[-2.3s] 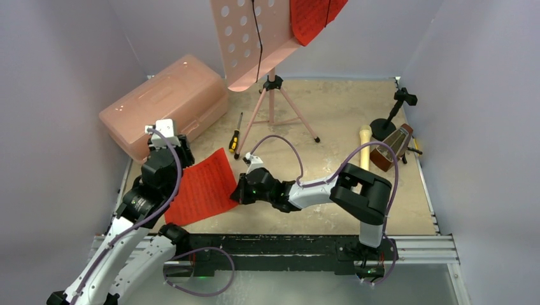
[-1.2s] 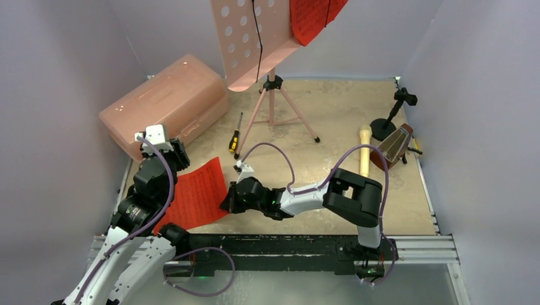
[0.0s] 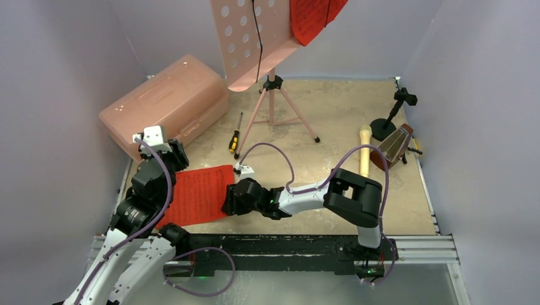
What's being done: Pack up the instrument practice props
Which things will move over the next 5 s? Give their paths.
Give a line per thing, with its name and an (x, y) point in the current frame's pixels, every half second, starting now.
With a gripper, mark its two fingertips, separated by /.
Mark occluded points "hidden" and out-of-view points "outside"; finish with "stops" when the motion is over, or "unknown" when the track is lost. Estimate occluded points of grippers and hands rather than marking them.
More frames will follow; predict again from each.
red sheet music page: (315, 15) (315, 15) (315, 15) (315, 15) (315, 15) (315, 15) (315, 15) (320, 17) (339, 21) (354, 24) (352, 24)
pink tripod music stand: (270, 61) (270, 61) (270, 61) (270, 61) (270, 61) (270, 61) (270, 61) (273, 60) (286, 58) (297, 56) (296, 58)
robot's left gripper: (167, 145)/(179, 143) (166, 145)/(179, 143) (166, 145)/(178, 143) (168, 144)/(183, 142) (178, 140)/(199, 140) (179, 138)/(201, 139) (180, 139)/(202, 139) (181, 139)/(202, 139) (181, 139)/(202, 140) (180, 139)/(202, 139) (188, 138)/(209, 140)
robot's right gripper: (222, 209)/(231, 207) (216, 216)/(227, 211) (218, 224)/(232, 212) (245, 164)/(264, 153) (287, 103)/(310, 96) (272, 92)/(290, 80) (266, 74)/(281, 60) (266, 69)/(267, 68) (285, 70)/(288, 69) (294, 72)/(299, 72) (291, 74)/(301, 75)

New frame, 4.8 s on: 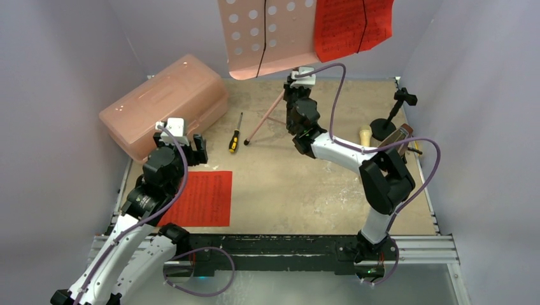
red sheet music page: (353, 24) (352, 24) (352, 24) (352, 24) (352, 24) (352, 24) (353, 24) (354, 24) (351, 25) (336, 28) (310, 32)
robot's left gripper: (182, 139)/(203, 140) (204, 133)/(224, 139) (229, 114)/(244, 127) (276, 85)/(289, 101) (323, 76)/(347, 91) (321, 57)/(347, 65) (312, 44)/(331, 47) (325, 47)/(334, 48) (327, 50)/(327, 50) (305, 47)/(305, 47) (276, 52)/(276, 52)
robot's right gripper: (292, 73)/(297, 73) (295, 80)/(312, 82) (314, 93)/(338, 96) (332, 79)/(359, 81) (358, 41)/(387, 42) (364, 17)/(393, 12) (356, 16)/(373, 10) (356, 15)/(365, 12) (363, 12)/(363, 12) stops

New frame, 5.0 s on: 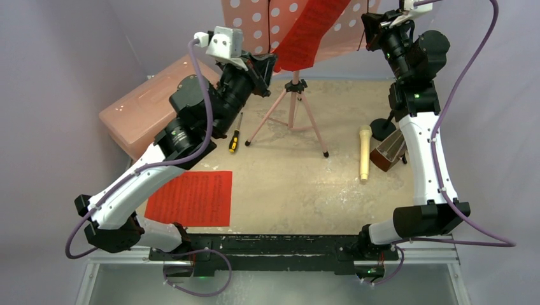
red sheet music page: (309, 32) (287, 60) (280, 134) (248, 155) (252, 180) (255, 180) (250, 178) (248, 173) (254, 163) (257, 154) (259, 146)
robot's left gripper: (273, 53)/(273, 53) (240, 74)/(240, 74) (235, 95)/(235, 95) (233, 122)/(233, 122) (239, 149)/(239, 149) (244, 152)/(244, 152) (240, 144)/(240, 144) (235, 141)/(235, 141) (240, 132)/(240, 132) (238, 132)/(238, 132) (230, 132)/(230, 132)
robot's right gripper: (365, 12)/(365, 12) (360, 16)/(367, 14) (357, 44)/(384, 36) (332, 88)/(358, 73) (287, 153)/(304, 135) (269, 193)/(283, 172) (268, 212)/(280, 189) (250, 219)/(260, 196) (234, 208)/(246, 184) (233, 187)/(250, 170) (249, 171)/(255, 167)

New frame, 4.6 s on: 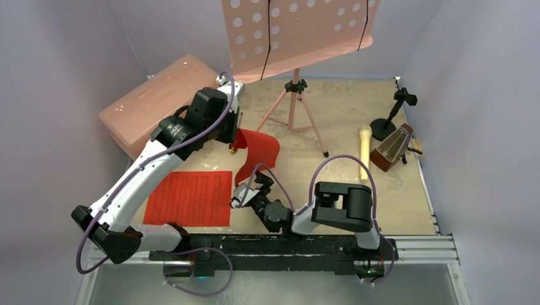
red sheet music page: (257, 152) (258, 144) (246, 138) (236, 148) (227, 152) (236, 173) (238, 178) (240, 175) (240, 174) (242, 170) (236, 173)
robot's left gripper: (236, 131)/(236, 131) (227, 132)/(227, 132) (208, 133)/(208, 133) (198, 142)/(198, 142) (191, 147)/(191, 147) (208, 152)/(208, 152) (219, 149)/(219, 149) (221, 148)/(221, 148) (222, 148)/(222, 148) (222, 148)/(222, 148) (213, 146)/(213, 146)
robot's right gripper: (237, 183)/(253, 168) (254, 169)/(257, 167) (264, 166)/(264, 166) (253, 170)/(253, 170) (253, 175)/(253, 175) (268, 160)/(268, 160) (257, 185)/(269, 169) (247, 218)/(258, 194) (234, 214)/(247, 192) (239, 199)/(250, 188) (245, 195)/(245, 195)

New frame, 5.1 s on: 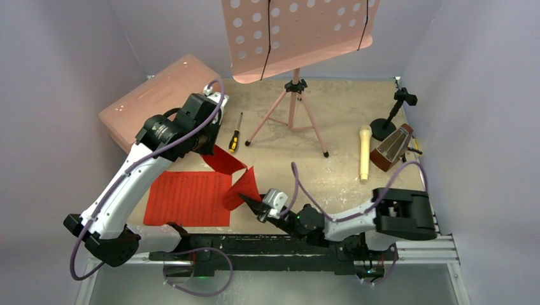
red sheet music page: (234, 174) (223, 179) (217, 180) (229, 177) (231, 172) (236, 167) (236, 167) (224, 175) (207, 185) (190, 194) (184, 200)
robot's left gripper: (208, 146)/(208, 146) (194, 147)/(196, 147) (186, 140)/(201, 144) (190, 136)/(206, 139) (190, 138)/(206, 140) (188, 137)/(204, 139) (188, 138)/(204, 140) (187, 138)/(204, 139) stops
robot's right gripper: (239, 193)/(239, 193) (229, 196)/(229, 196) (233, 196)/(233, 196) (246, 189)/(246, 189) (241, 186)/(242, 186) (252, 165)/(259, 162) (258, 165)/(260, 165) (246, 173)/(246, 173) (226, 197)/(226, 197) (209, 194)/(209, 194) (202, 200)/(202, 200)

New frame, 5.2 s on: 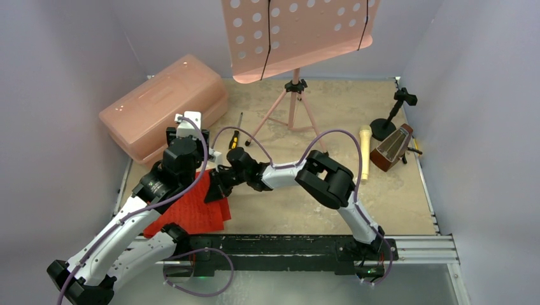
pink tripod music stand: (296, 58) (296, 58) (296, 58) (296, 58) (296, 58) (296, 58) (296, 58) (296, 58) (293, 59) (293, 65) (294, 69)
robot's left gripper: (183, 137)/(200, 138) (182, 137)/(199, 138) (181, 137)/(198, 138) (184, 137)/(206, 139) (210, 136)/(235, 141) (239, 129)/(261, 132) (259, 113)/(280, 115) (260, 110)/(281, 112) (262, 112)/(282, 115) (265, 111)/(285, 117) (261, 113)/(281, 120)
robot's right gripper: (204, 201)/(204, 201) (209, 189)/(212, 186) (219, 175)/(228, 166) (266, 130)/(286, 121) (307, 107)/(329, 103) (295, 121)/(313, 114) (293, 131)/(309, 125) (297, 122)/(316, 117) (291, 125)/(309, 119) (276, 147)/(292, 138) (272, 154)/(288, 144)

